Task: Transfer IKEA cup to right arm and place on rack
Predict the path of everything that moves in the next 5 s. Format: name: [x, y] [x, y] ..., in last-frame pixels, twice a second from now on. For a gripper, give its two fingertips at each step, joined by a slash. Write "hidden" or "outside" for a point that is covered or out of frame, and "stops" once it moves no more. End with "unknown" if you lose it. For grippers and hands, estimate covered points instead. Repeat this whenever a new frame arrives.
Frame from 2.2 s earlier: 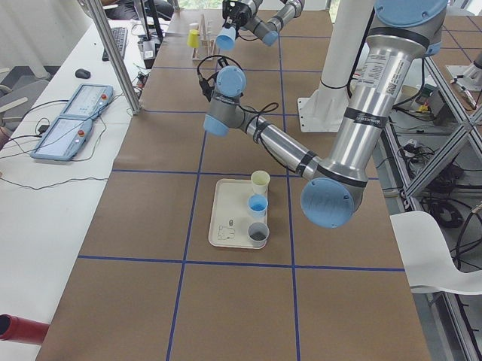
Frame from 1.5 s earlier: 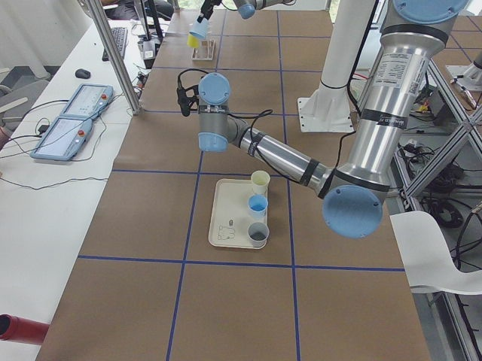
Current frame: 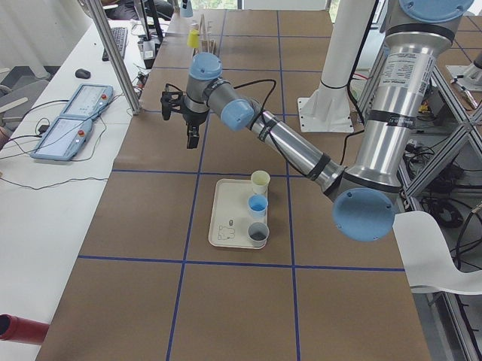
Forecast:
light blue cup: [186, 10] [188, 12] [191, 14] [193, 16] [194, 18] [195, 21] stops
robot's left gripper: [189, 147]/[189, 126] [195, 151]/[194, 131] [203, 156]/[201, 136] [213, 168]/[209, 149] [221, 180]/[215, 160] [230, 193]/[223, 174] [243, 209]/[240, 189] [254, 227]/[254, 205] [253, 242]/[255, 220] [259, 249]/[260, 227] [261, 252]/[262, 232]
robot's right gripper: [186, 11]/[187, 6] [188, 14]/[189, 9] [190, 16]/[192, 11] [192, 17]/[194, 12] [194, 18]/[196, 13] [195, 22]/[197, 17] [192, 22]/[194, 15] [189, 16]/[192, 10] [206, 22]/[209, 19] [219, 35]/[222, 31] [223, 41]/[226, 37]

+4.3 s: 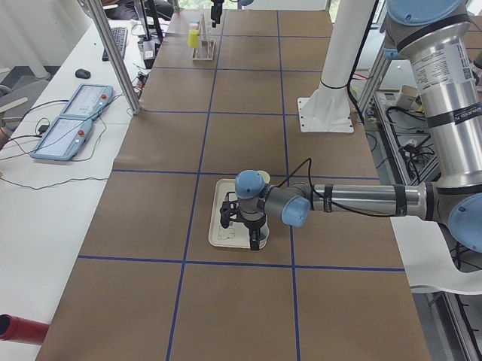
gray cup: [258, 235] [258, 235] [260, 234] [252, 214] [237, 177] [226, 151] hidden hidden [249, 38] [251, 33] [253, 29]
robot's left gripper: [256, 247]/[257, 224] [260, 251]/[261, 230] [261, 246]/[261, 237] [257, 229]/[257, 228] [241, 197]/[241, 196] [235, 141]/[235, 141] [239, 105]/[238, 104] [247, 73]/[247, 72] [255, 48]/[254, 48] [259, 37]/[258, 36] [261, 33]/[261, 32]
robot's right gripper: [215, 30]/[218, 26] [222, 39]/[225, 36] [224, 43]/[227, 39] [226, 47]/[229, 43] [226, 49]/[230, 47] [227, 45]/[232, 48] [230, 36]/[235, 45] [237, 29]/[241, 44] [244, 22]/[247, 40] [251, 15]/[252, 35] [254, 12]/[256, 34]

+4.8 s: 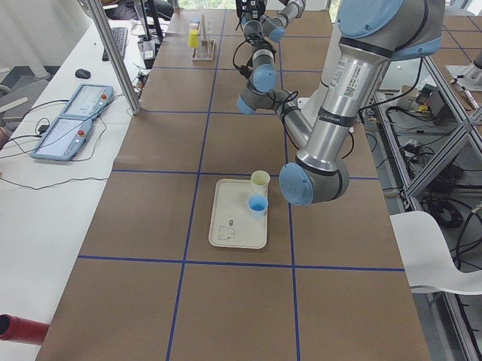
gray cup: [252, 30] [254, 26] [255, 23] [253, 22] [248, 23] [243, 24] [235, 29] [226, 36] [221, 33] [216, 28] [214, 23]
robot's left gripper: [261, 35]/[260, 35] [262, 29]/[262, 29] [265, 25]/[264, 25] [266, 25]/[265, 24] [270, 28]/[261, 24] [270, 51]/[255, 36] [255, 79]/[244, 60] [243, 116]/[237, 95] [236, 152]/[235, 130] [227, 166]/[226, 145] [223, 172]/[223, 151]
robot's right gripper: [253, 12]/[255, 34] [255, 12]/[257, 34] [255, 9]/[257, 32] [255, 11]/[256, 31] [255, 13]/[256, 30] [244, 15]/[244, 31] [233, 30]/[233, 41] [226, 35]/[225, 41] [221, 33]/[221, 37] [215, 27]/[215, 27] [213, 25]/[213, 23]

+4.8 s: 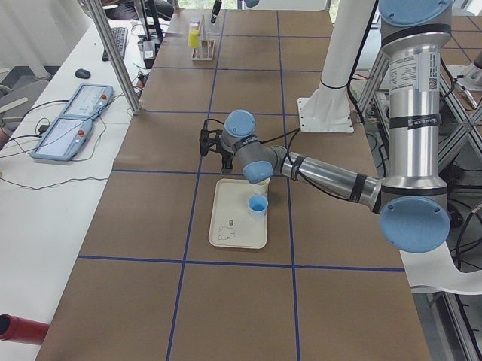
gray cup: [213, 24] [215, 22] [215, 22] [214, 24] [212, 26] [211, 27] [210, 28] [210, 30] [210, 34] stops
robot's left gripper: [224, 170]/[224, 148] [221, 174]/[223, 153] [223, 177]/[224, 157] [226, 183]/[227, 162] [229, 191]/[229, 170] [231, 194]/[231, 173] [236, 196]/[234, 175] [244, 203]/[242, 183] [252, 210]/[249, 191] [261, 217]/[258, 199] [266, 222]/[263, 204]

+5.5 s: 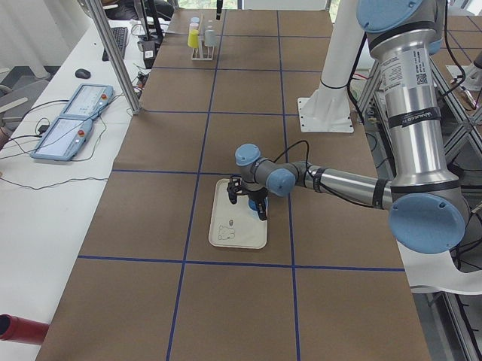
blue cup: [258, 207] [255, 198] [249, 179] [238, 144] [232, 123] hidden hidden [253, 30] [258, 25] [263, 22] [267, 20]
robot's left gripper: [264, 222]/[262, 206] [263, 204]/[263, 202] [253, 191]/[253, 191] [242, 159]/[242, 158] [236, 118]/[236, 117] [244, 89]/[243, 89] [253, 60]/[253, 59] [258, 41]/[257, 40] [264, 33]/[263, 32] [273, 26]/[272, 25] [275, 25]/[275, 24]
robot's right gripper: [219, 23]/[219, 17] [219, 22]/[220, 16] [220, 24]/[221, 18] [225, 29]/[227, 25] [228, 32]/[232, 32] [232, 27]/[236, 34] [238, 20]/[240, 31] [245, 12]/[245, 29] [254, 5]/[254, 27] [259, 5]/[259, 28] [261, 7]/[261, 30]

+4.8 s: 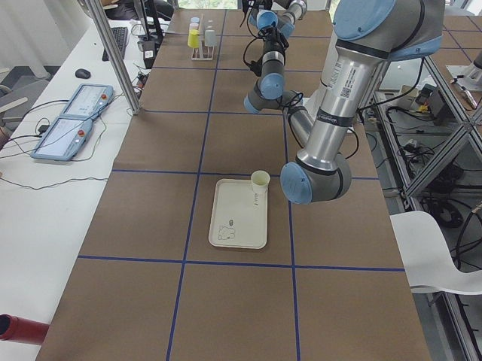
blue cup: [267, 20] [268, 20] [269, 20] [270, 20] [261, 20] [248, 22] [234, 22] [219, 22] [216, 19] [217, 15] [217, 12]
robot's left gripper: [274, 25]/[274, 24] [277, 24]/[276, 23] [277, 24]/[276, 23] [278, 25]/[275, 24] [276, 37]/[259, 27] [262, 58]/[247, 41] [250, 90]/[241, 68] [246, 110]/[237, 88] [242, 116]/[234, 95] [236, 120]/[229, 98] [229, 134]/[223, 111]
robot's right gripper: [259, 6]/[260, 29] [264, 9]/[264, 31] [265, 9]/[265, 31] [265, 11]/[265, 29] [263, 9]/[263, 27] [250, 10]/[249, 26] [238, 18]/[236, 31] [221, 18]/[220, 24] [213, 13]/[213, 13] [217, 13]/[216, 9] [218, 14]/[216, 8]

